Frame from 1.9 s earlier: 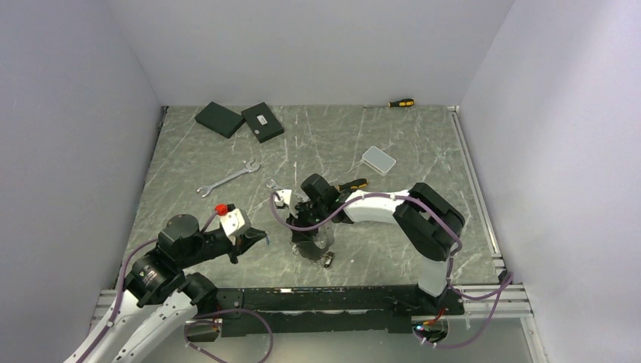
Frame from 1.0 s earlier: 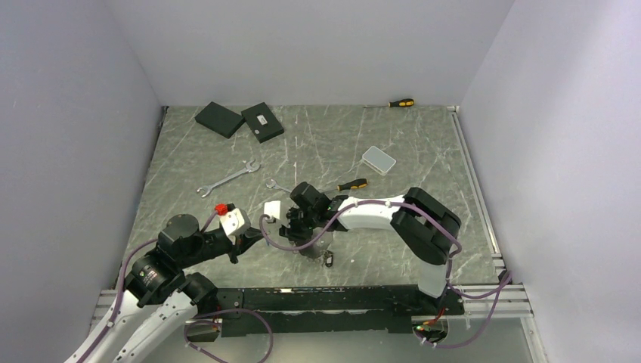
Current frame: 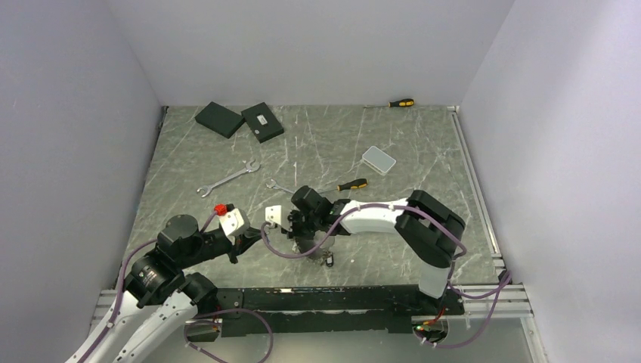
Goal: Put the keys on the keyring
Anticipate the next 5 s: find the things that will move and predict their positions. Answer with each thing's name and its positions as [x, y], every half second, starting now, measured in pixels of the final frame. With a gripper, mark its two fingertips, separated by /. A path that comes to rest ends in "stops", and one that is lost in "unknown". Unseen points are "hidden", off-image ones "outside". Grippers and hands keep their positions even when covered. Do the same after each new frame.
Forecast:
large metal keyring disc: [314, 240] [295, 234] [296, 228] [308, 223] [305, 217] [295, 217] [281, 217] [278, 216] [278, 216] [275, 215] [272, 221]
key with blue tag: [267, 240] [269, 235] [278, 230] [285, 232] [285, 234] [283, 231] [278, 226] [275, 220] [272, 219] stops
key with black tag: [329, 259] [314, 262] [313, 261] [320, 258] [309, 252] [304, 256] [304, 245] [319, 234] [317, 242] [302, 251] [282, 259]
robot's left gripper: [265, 233]/[265, 233] [267, 231]/[267, 231] [275, 219]/[275, 219] [286, 226]/[286, 226] [283, 228]/[283, 228] [283, 223]/[283, 223] [275, 217]/[275, 217] [273, 213]/[273, 213] [271, 210]/[271, 210] stops
robot's right gripper: [292, 234]/[292, 234] [293, 222]/[293, 222] [298, 214]/[298, 214] [308, 213]/[308, 213] [303, 208]/[303, 208] [296, 202]/[296, 202] [284, 198]/[284, 198] [275, 199]/[275, 199] [272, 200]/[272, 200] [276, 201]/[276, 200] [272, 206]/[272, 205]

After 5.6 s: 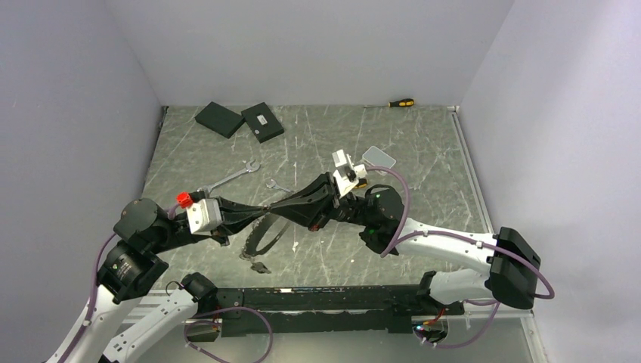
large metal keyring disc: [269, 228] [274, 222] [273, 216] [272, 220] [272, 225] [266, 228] [274, 216] [268, 214] stops
key with black tag: [260, 268] [286, 268] [296, 256] [293, 260] [277, 268] [250, 257] [274, 254] [274, 252] [274, 255] [273, 258] [259, 253]
robot's left gripper: [269, 208]/[269, 208] [266, 210]/[266, 210] [265, 209]/[265, 209] [265, 210]/[265, 210] [263, 206]/[263, 206] [262, 204]/[262, 204] [258, 208]/[258, 208] [264, 204]/[264, 204] [261, 200]/[261, 200] stops

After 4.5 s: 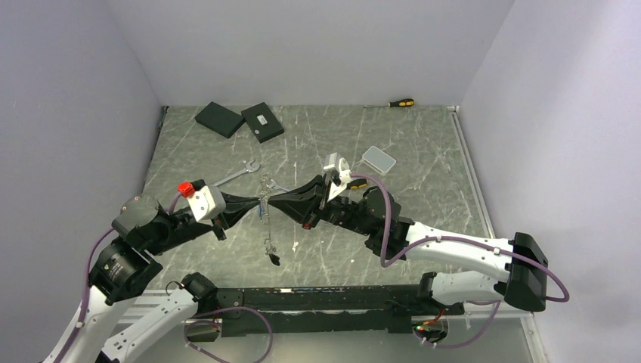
key with blue tag: [260, 209] [261, 208] [261, 207] [256, 207] [249, 205] [249, 202] [252, 205] [256, 210] [259, 211] [260, 212] [256, 208]
key with black tag: [273, 259] [257, 252] [244, 246] [244, 247] [257, 254] [279, 252] [267, 259] [258, 260] [256, 258] [266, 260] [274, 263]
robot's right gripper: [268, 199]/[268, 199] [267, 202]/[267, 202] [267, 205]/[267, 205] [268, 206]/[268, 206] [259, 209]/[259, 209] [261, 215]/[261, 215] [267, 205]/[267, 205] stops

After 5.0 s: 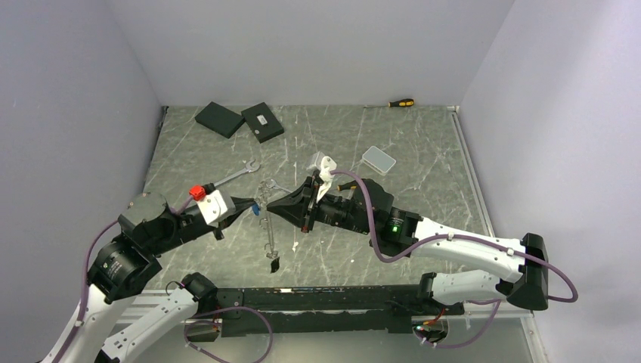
large metal keyring disc: [266, 216] [267, 214] [274, 230] [280, 224] [262, 229] [273, 238] [271, 245] stops
key with blue tag: [255, 208] [258, 211] [259, 213] [255, 223] stops
key with black tag: [274, 264] [263, 255] [260, 265] [274, 259] [257, 265] [263, 260] [259, 250] stops
robot's left gripper: [255, 200]/[255, 200] [257, 203]/[257, 203] [258, 206]/[258, 206] [253, 215]/[253, 215] [252, 224]/[252, 224] stops
robot's right gripper: [267, 206]/[267, 205] [268, 202]/[268, 202] [276, 214]/[276, 214] [280, 214]/[280, 213] [266, 218]/[266, 218] [283, 234]/[283, 234] [297, 246]/[299, 239] [293, 242]/[305, 228] [296, 230]/[309, 221] [302, 234]/[312, 234] [295, 231]/[308, 235]

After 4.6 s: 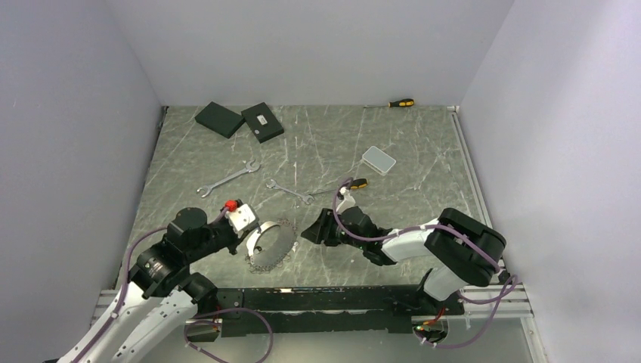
large metal keyring disc: [271, 245] [271, 245] [271, 245] [273, 245] [274, 245] [279, 244] [289, 240] [299, 235] stops
key with black tag: [258, 250] [258, 250] [258, 250] [259, 250] [260, 251] [258, 258] [267, 264] [286, 261] stops
robot's right gripper: [302, 233]/[311, 234] [288, 233]/[302, 237] [281, 243]/[291, 247] [296, 239]/[300, 241] [297, 238]/[304, 240] [297, 240]/[298, 240] [314, 224]/[315, 224] [321, 220]/[329, 219] [319, 225]/[326, 226] [317, 219]/[322, 220] [318, 216]/[322, 217]

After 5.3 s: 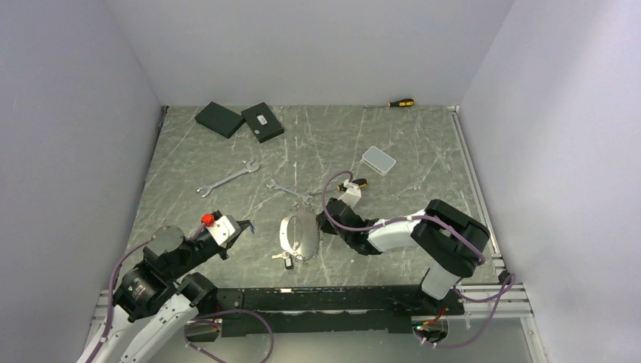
large metal keyring disc: [299, 235] [302, 235] [303, 222] [298, 219] [291, 231] [289, 239] [293, 233] [296, 236] [293, 238] stops
key with blue tag: [252, 229] [252, 229] [254, 226] [261, 219] [269, 221] [274, 227] [273, 231] [277, 227] [281, 222] stops
key with black tag: [286, 261] [287, 263] [309, 245] [294, 238] [283, 242] [282, 240] [283, 226] [284, 228] stops
robot's left gripper: [250, 221]/[250, 221] [250, 221]/[250, 221] [252, 222]/[252, 222] [256, 208]/[256, 208] [271, 213]/[271, 213] [272, 221]/[272, 221] [272, 224]/[272, 224] [276, 221]/[276, 221] [280, 216]/[280, 216] stops
robot's right gripper: [318, 216]/[320, 217] [319, 217]/[319, 217] [310, 205]/[311, 205] [304, 201]/[305, 201] [295, 210]/[295, 210] [294, 222]/[294, 222] [291, 215]/[291, 214] stops

